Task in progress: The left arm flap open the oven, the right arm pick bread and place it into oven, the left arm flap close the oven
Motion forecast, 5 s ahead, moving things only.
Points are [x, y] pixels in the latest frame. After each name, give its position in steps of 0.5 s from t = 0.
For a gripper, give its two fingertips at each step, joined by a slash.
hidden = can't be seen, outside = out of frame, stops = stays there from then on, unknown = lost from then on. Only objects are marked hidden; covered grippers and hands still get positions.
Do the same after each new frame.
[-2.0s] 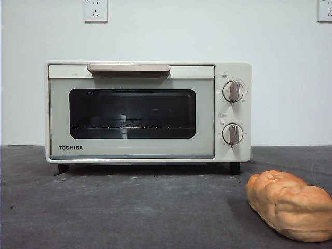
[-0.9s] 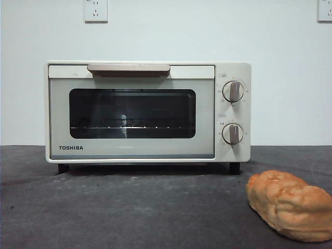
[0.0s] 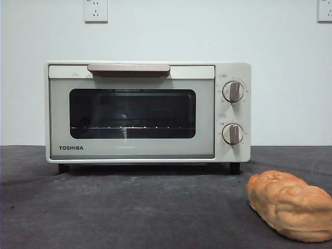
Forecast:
golden bread loaf: [292, 205] [292, 205] [292, 205] [292, 205] [292, 205] [291, 205] [290, 180] [288, 93] [290, 64] stops
left gripper: outside outside outside outside outside outside outside [88, 29]/[92, 24] [114, 51]/[117, 47] [123, 67]/[128, 65] [138, 80]/[143, 77]
right gripper: outside outside outside outside [277, 144]/[322, 156] [254, 191]/[295, 187] [265, 176]/[293, 167] [262, 89]/[290, 82] [265, 61]/[293, 54] stops

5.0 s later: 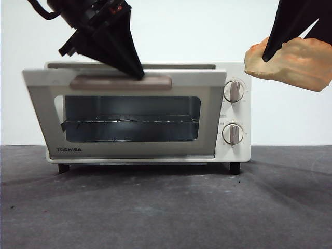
golden bread loaf: [290, 64] [290, 64] [272, 65] [190, 76] [145, 106] [148, 116] [150, 120] stops
oven door with glass window: [128, 114] [126, 160] [125, 170] stops
left gripper: [139, 79]/[144, 76] [120, 107]/[127, 103] [84, 77]/[91, 74] outside outside outside outside outside outside outside outside
right gripper: [265, 61]/[293, 54] [265, 61]/[293, 54] [247, 60]/[276, 55] [172, 70]/[197, 68] [136, 95]/[159, 100] [138, 107]/[162, 113] [130, 101]/[167, 110] [125, 52]/[169, 70] [212, 19]/[228, 0] [238, 15]/[249, 3] [245, 18]/[248, 22]

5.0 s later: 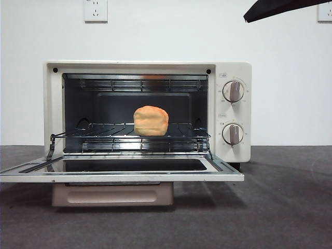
golden bread loaf: [151, 121] [151, 121] [151, 121] [151, 121] [151, 121] [154, 115] [154, 113] [155, 116] stops
oven door with glass window: [125, 170] [125, 170] [125, 170] [125, 170] [125, 170] [126, 149] [131, 117] [132, 112] stops
left gripper: outside [4, 87]/[10, 82] [1, 136]/[5, 132] [7, 173]/[14, 168] [18, 185]/[24, 180] [32, 172]/[37, 167] [51, 133]/[54, 129] [54, 107]/[56, 103] [37, 53]/[40, 48] outside outside

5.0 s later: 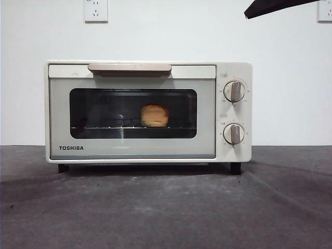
right gripper: [245, 14]/[248, 18] [231, 0]/[234, 4] [230, 0]/[233, 2] [229, 0]/[232, 2] [229, 0]/[232, 2] [229, 0]/[232, 2] [229, 0]/[232, 2] [229, 0]/[232, 1] [229, 0]/[232, 1] [229, 0]/[232, 1] outside

